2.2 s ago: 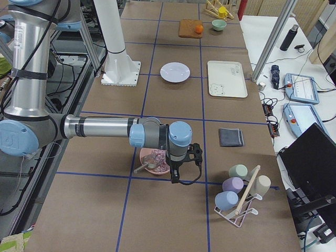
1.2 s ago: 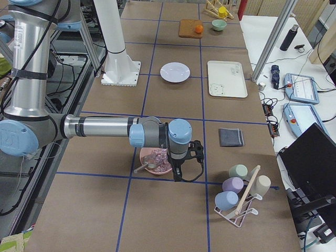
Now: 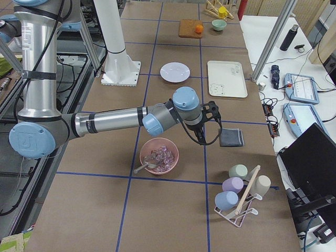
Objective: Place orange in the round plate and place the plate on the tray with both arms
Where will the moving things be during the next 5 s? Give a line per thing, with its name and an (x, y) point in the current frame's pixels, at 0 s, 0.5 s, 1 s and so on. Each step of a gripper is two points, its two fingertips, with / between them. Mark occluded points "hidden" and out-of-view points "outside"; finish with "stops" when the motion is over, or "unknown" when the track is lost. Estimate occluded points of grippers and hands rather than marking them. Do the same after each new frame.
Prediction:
orange: (199, 29) (199, 29) (199, 29) (199, 29) (199, 29) (199, 29) (199, 29) (201, 27) (199, 31) (191, 42) (184, 53)
robot's left gripper: outside outside (198, 7)/(196, 11) (200, 19)/(198, 23) (202, 23)/(200, 28) (200, 27)/(199, 32) (200, 28)/(198, 33) (201, 28)/(199, 32) (203, 27)/(203, 31) (196, 40)/(197, 44) (183, 53)/(184, 58)
robot's right gripper: (196, 122)/(202, 138) (197, 102)/(200, 116) (191, 97)/(192, 109) (186, 96)/(187, 107) (185, 95)/(186, 106) (184, 96)/(185, 107) (184, 96)/(185, 107) (184, 95)/(185, 106) (186, 90)/(187, 102) (187, 82)/(184, 95) (181, 75)/(176, 87)

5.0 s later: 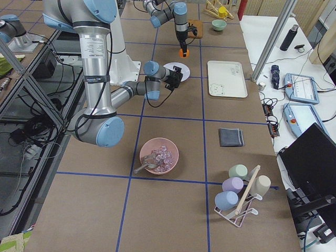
orange: (184, 53) (180, 60) (177, 68) stops
robot's left gripper: (183, 53)/(184, 58) (176, 63)/(177, 69) (175, 68)/(176, 73) (176, 62)/(177, 68) (192, 35)/(191, 41) (209, 4)/(205, 9) outside outside stops
robot's right gripper: (181, 75)/(176, 87) (174, 73)/(169, 85) (171, 72)/(166, 84) (168, 73)/(164, 84) (164, 73)/(159, 85) (163, 71)/(159, 82) (164, 70)/(160, 81) (168, 69)/(163, 80) (171, 70)/(166, 80) stops

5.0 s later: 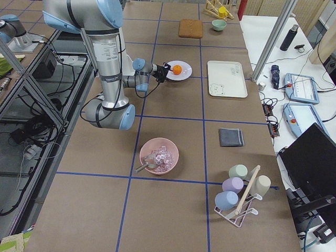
orange: (177, 70) (177, 70) (178, 69) (179, 67) (181, 65) (186, 59) (192, 52) (204, 58) (218, 65) (232, 72) (233, 74)
white round plate: (177, 70) (177, 70) (178, 69) (180, 68) (181, 66) (185, 60) (190, 53) (202, 58) (215, 65) (227, 71) (229, 73)
robot's right gripper: (172, 71)/(168, 80) (173, 71)/(169, 79) (173, 70)/(170, 77) (173, 72)/(171, 76) (175, 71)/(174, 72) (176, 61)/(176, 62) (182, 56)/(182, 57) (197, 58)/(196, 58) (216, 63)/(215, 63) (220, 70)/(219, 71) (219, 72)/(219, 73)

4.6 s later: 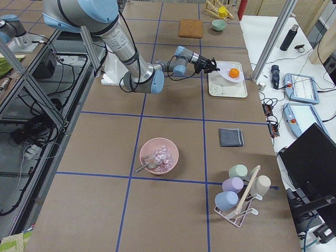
robot's right gripper: (220, 71)/(219, 71) (219, 70)/(217, 73) (212, 57)/(207, 68) (208, 50)/(202, 62) (211, 63)/(207, 73) (214, 90)/(216, 102) (206, 125)/(211, 140) (185, 153)/(190, 170) (179, 159)/(182, 177) (178, 160)/(181, 178) (180, 160)/(184, 178)

